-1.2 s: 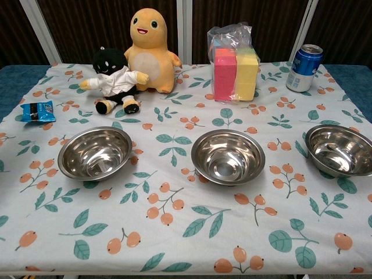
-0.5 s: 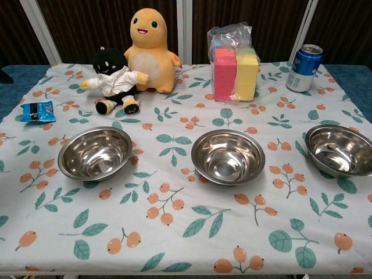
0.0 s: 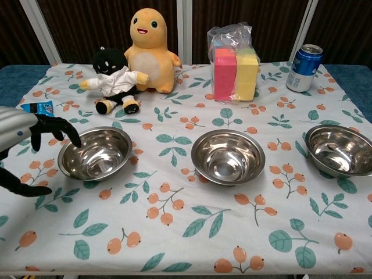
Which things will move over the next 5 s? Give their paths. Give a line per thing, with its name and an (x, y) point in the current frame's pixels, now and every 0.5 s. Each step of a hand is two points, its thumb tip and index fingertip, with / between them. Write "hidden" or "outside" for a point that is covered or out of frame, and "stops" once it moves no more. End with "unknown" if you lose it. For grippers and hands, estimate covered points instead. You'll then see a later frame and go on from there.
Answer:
stainless steel bowl: (95, 153) (95, 153) (95, 153) (104, 153) (130, 138) (178, 125) (224, 141) (228, 158) stops
stainless steel bowl: (341, 151) (341, 151) (341, 151) (341, 151) (341, 151) (341, 151) (341, 151) (341, 151) (341, 151) (339, 150) (336, 145)
left robot hand: (50, 191)/(78, 145) (67, 203)/(98, 163) (85, 198)/(109, 170) (98, 187)/(105, 172) (121, 169)/(119, 160) (165, 157)/(164, 148) (201, 168)/(210, 154) (137, 150)/(166, 115) (37, 115)/(56, 70) (2, 117)/(17, 71) (1, 123)/(16, 78)
right robot hand: outside outside outside outside outside outside outside outside outside (359, 178)/(345, 152) (338, 173)/(336, 162)

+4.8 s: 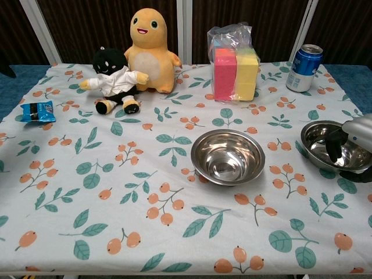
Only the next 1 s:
stainless steel bowl: (337, 147) (335, 142) (287, 117)
right robot hand: (341, 174)/(334, 160) (334, 171)/(339, 165) (288, 152)/(294, 145)

